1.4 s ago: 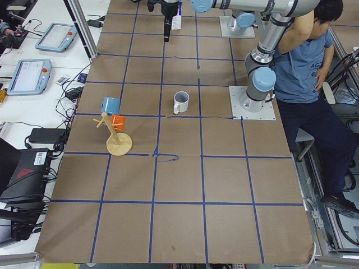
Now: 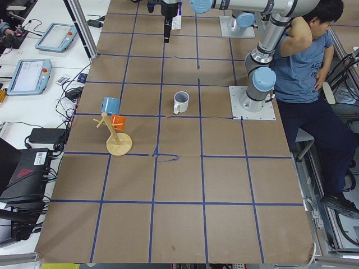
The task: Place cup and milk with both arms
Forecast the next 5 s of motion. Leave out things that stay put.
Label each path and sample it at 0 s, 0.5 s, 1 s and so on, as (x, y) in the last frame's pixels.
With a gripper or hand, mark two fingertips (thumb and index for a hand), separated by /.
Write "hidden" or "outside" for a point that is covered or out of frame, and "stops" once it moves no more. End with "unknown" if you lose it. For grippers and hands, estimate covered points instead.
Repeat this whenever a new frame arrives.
right gripper: (167, 43)/(167, 40) (167, 43)/(167, 40) (167, 43)/(167, 40) (167, 43)/(167, 40) (167, 43)/(167, 40) (167, 43)/(167, 40) (169, 50)/(169, 46) (171, 62)/(171, 58) (174, 73)/(174, 69) (176, 85)/(176, 81) (179, 96)/(179, 93)
hand on the right: (316, 77)/(316, 88) (316, 77)/(316, 88) (316, 77)/(316, 89) (319, 85)/(322, 92) (323, 96)/(329, 96) (324, 96)/(329, 96) outside outside outside outside outside

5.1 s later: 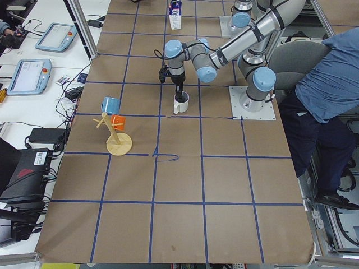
white mug: (181, 103) (175, 101) (169, 95) (160, 78) (151, 62) (146, 52) stops
blue and white milk carton: (175, 15) (175, 15) (175, 15) (175, 15) (175, 14) (174, 13) (172, 12) (166, 14) (160, 18) (154, 21) (150, 26)
right gripper: (179, 99)/(179, 96) (175, 96)/(175, 93) (169, 88)/(169, 86) (159, 72)/(159, 70) (150, 56)/(150, 54) (145, 47)/(145, 45) (146, 46)/(146, 44) (148, 44)/(148, 41) (151, 42)/(151, 39) (153, 40)/(153, 36) (157, 42)/(157, 39)
left gripper: outside outside outside outside outside (174, 4)/(174, 1) (172, 3)/(172, 1) (166, 5)/(166, 3) (160, 9)/(160, 6) (153, 12)/(153, 9) (149, 16)/(149, 13)
hand on the left: outside outside outside outside outside (312, 70)/(322, 65) (288, 109)/(293, 111) (286, 120)/(288, 125) (292, 120)/(291, 126) (299, 120)/(295, 127) outside

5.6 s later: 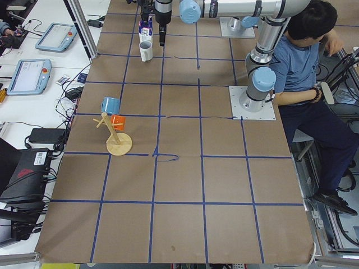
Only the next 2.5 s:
hand on the right: (326, 49)/(330, 56) (324, 53)/(326, 60) (321, 57)/(323, 64) (319, 60)/(320, 68) stops

